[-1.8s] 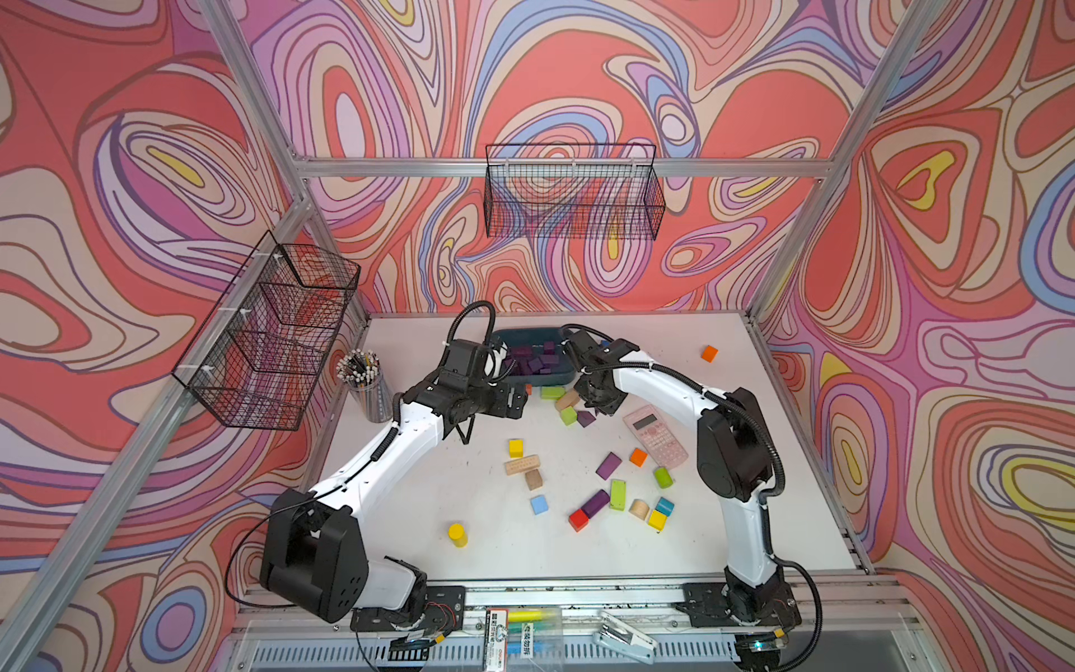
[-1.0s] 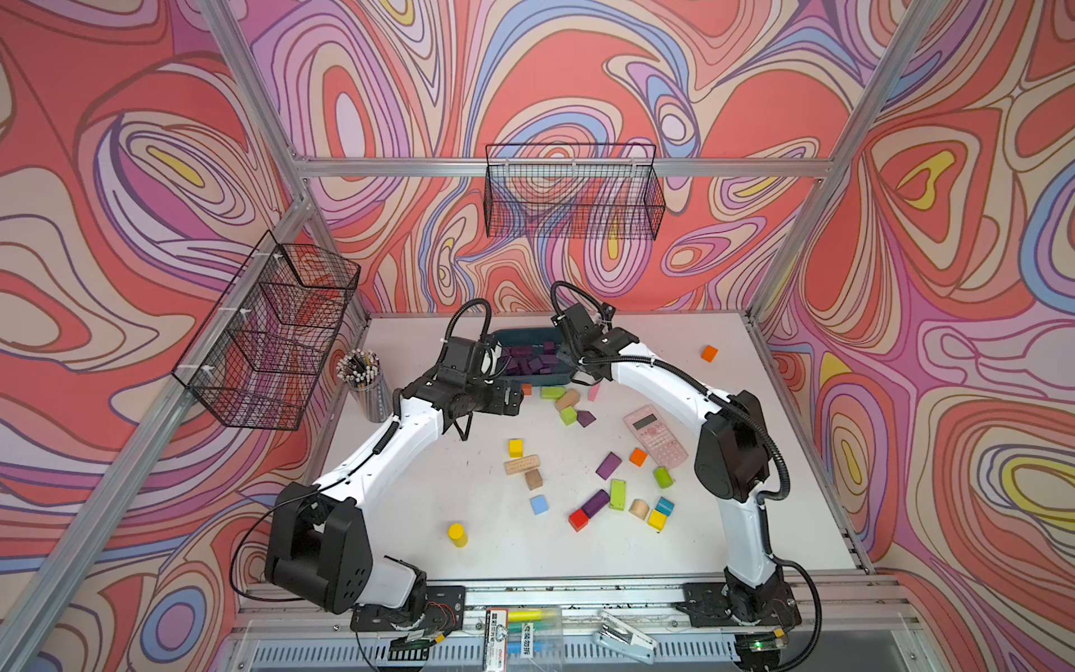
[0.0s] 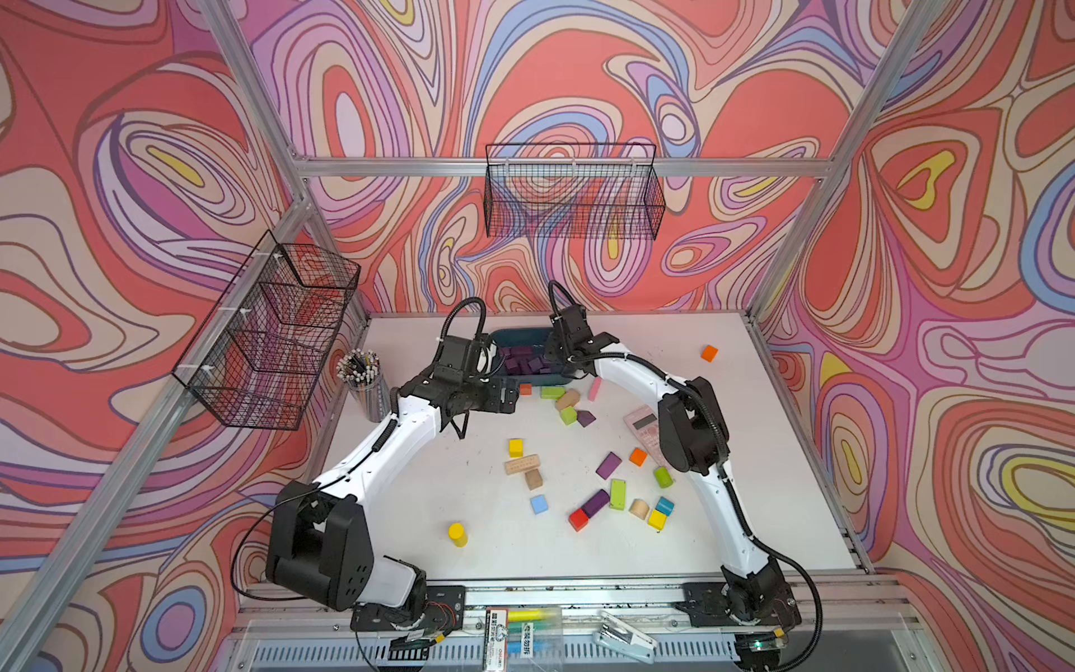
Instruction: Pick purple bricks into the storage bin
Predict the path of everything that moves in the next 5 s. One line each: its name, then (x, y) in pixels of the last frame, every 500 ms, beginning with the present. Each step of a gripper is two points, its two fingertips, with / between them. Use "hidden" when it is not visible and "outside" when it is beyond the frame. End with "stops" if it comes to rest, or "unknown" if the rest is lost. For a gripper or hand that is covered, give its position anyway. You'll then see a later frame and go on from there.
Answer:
robot's right gripper: (551, 348)/(559, 351) (547, 352)/(556, 355) (540, 337)/(557, 342) (543, 318)/(562, 324) (565, 316)/(585, 324) (594, 376)/(611, 388) (592, 396)/(608, 411) (583, 401)/(599, 415) (579, 404)/(595, 417) stops

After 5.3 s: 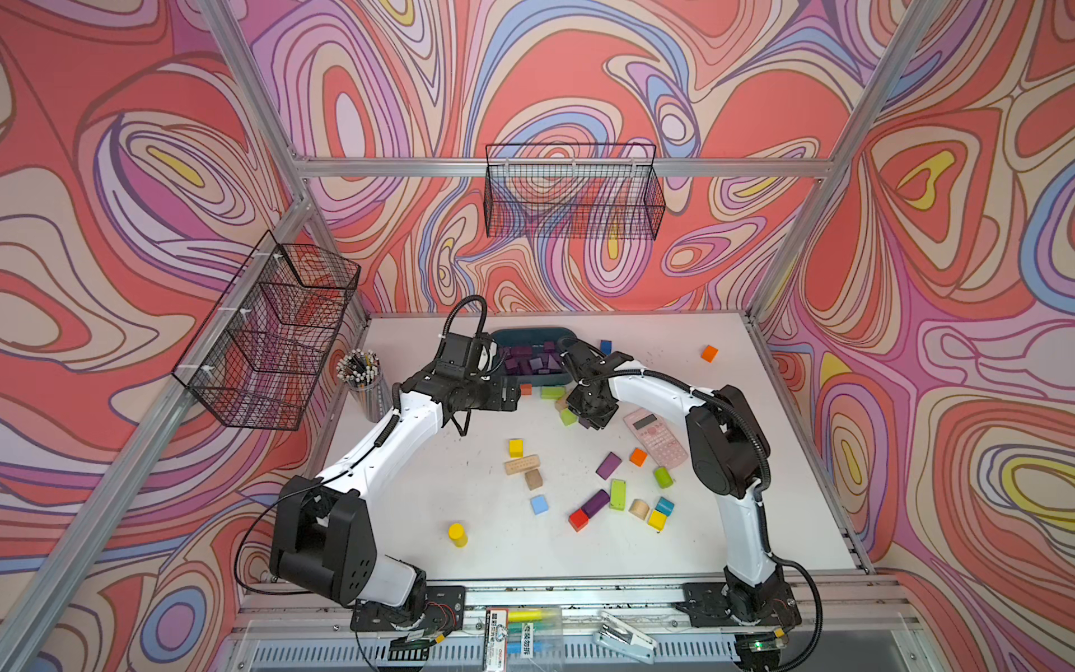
robot's right gripper: (580, 414)/(591, 422) (581, 420)/(594, 428) (585, 422)/(594, 428) (581, 409)/(590, 414) (576, 391)/(586, 395) (565, 364)/(575, 368) (558, 354)/(568, 358) stops

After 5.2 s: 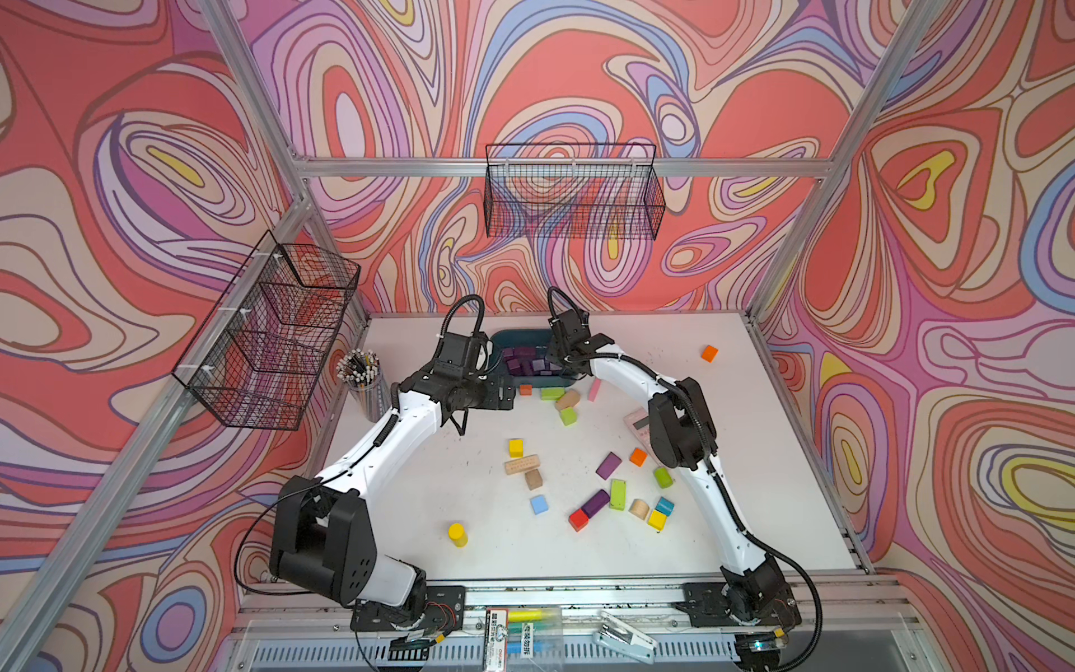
robot's left gripper: (475, 391)/(514, 392) (475, 391)/(514, 392) (475, 391)/(514, 392) (474, 391)/(514, 392) (477, 394)/(517, 394) (530, 415)/(567, 432) (574, 439)/(603, 464) (585, 446)/(613, 471) (594, 452)/(620, 476) (597, 450)/(622, 472) (604, 452)/(622, 469)
robot's right gripper: (555, 352)/(565, 356) (549, 343)/(566, 351) (548, 318)/(563, 328) (562, 319)/(578, 331) (595, 345)/(615, 354) (643, 379)/(663, 390) (661, 394)/(681, 406) (674, 393)/(692, 406) stops

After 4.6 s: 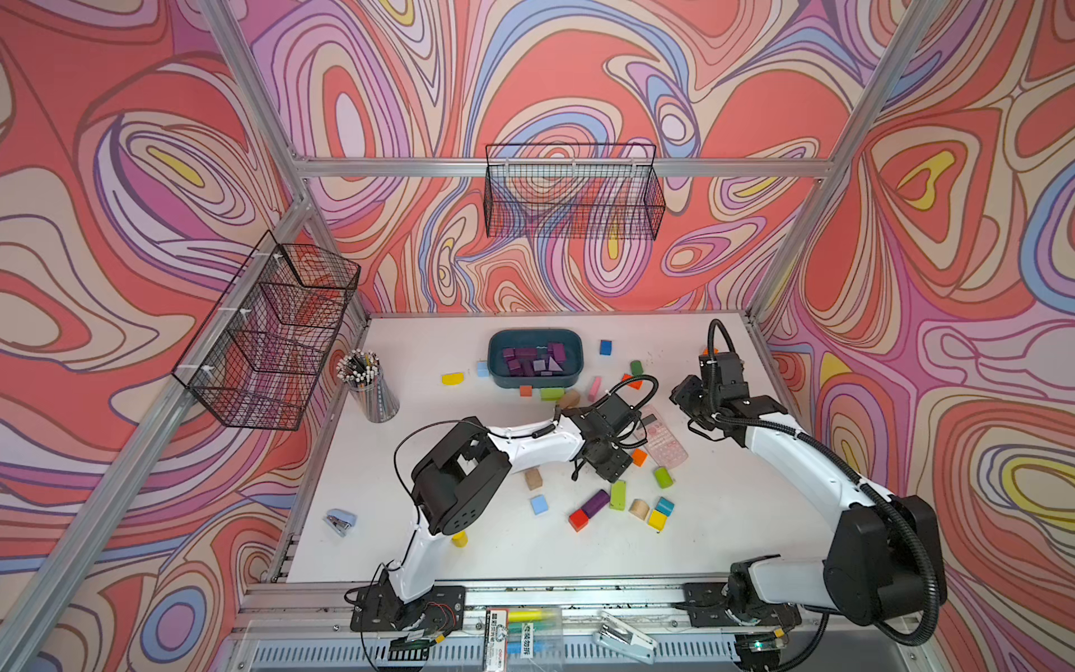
purple rectangular brick: hidden hidden hidden (600, 460) (588, 452) (573, 432) (553, 402) hidden (527, 366) stops
robot's left gripper: (600, 450)/(623, 471) (605, 454)/(621, 469) (605, 454)/(616, 465) (602, 454)/(612, 464) (589, 448)/(599, 456) (574, 423)/(585, 429) (551, 394)/(563, 397) (537, 360)/(549, 361) (529, 349)/(541, 349) (522, 350)/(534, 351) (519, 349)/(533, 350)
robot's right gripper: (674, 390)/(690, 404) (674, 390)/(690, 404) (674, 390)/(690, 404) (675, 388)/(690, 402) (674, 389)/(690, 403) (674, 389)/(690, 403) (668, 387)/(683, 400) (654, 380)/(669, 392) (636, 370)/(652, 380) (630, 371)/(646, 381) (622, 368)/(638, 377)

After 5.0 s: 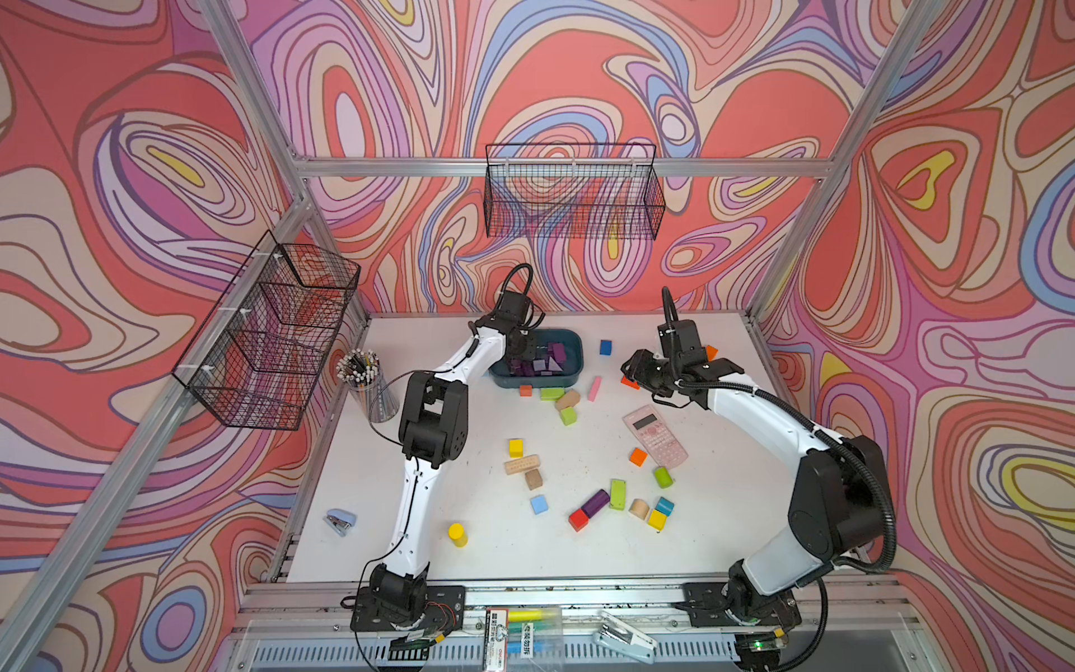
robot's left gripper: (519, 349)/(533, 350) (512, 347)/(533, 349) (496, 352)/(533, 356) (514, 387)/(551, 401) (521, 412)/(556, 433) (545, 439)/(573, 463) (562, 458)/(585, 485) (576, 473)/(596, 501) (588, 484)/(606, 510) stops
robot's right gripper: (622, 368)/(638, 377) (619, 362)/(635, 371) (619, 358)/(635, 367) (623, 358)/(642, 368) (625, 351)/(654, 369) (640, 346)/(664, 368) (646, 347)/(665, 370) (652, 349)/(670, 372) stops

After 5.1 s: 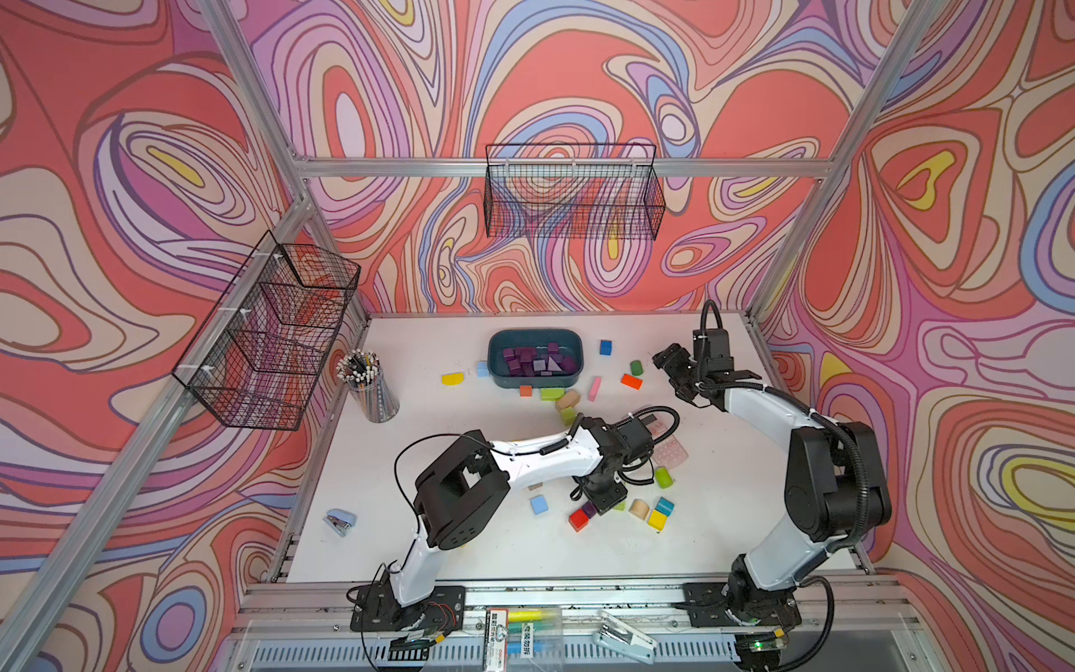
long purple brick: (595, 502) (595, 502) (595, 502) (594, 500) (591, 496) (588, 486) (580, 466) (576, 433) (566, 399) (541, 380) (516, 361)
robot's left gripper: (591, 488)/(606, 509) (593, 493)/(605, 510) (593, 497)/(603, 510) (593, 496)/(602, 506) (591, 492)/(600, 501) (587, 480)/(596, 490) (577, 463)/(587, 471) (578, 426)/(589, 431) (566, 391)/(577, 392) (538, 355)/(548, 353) (523, 350)/(533, 347)

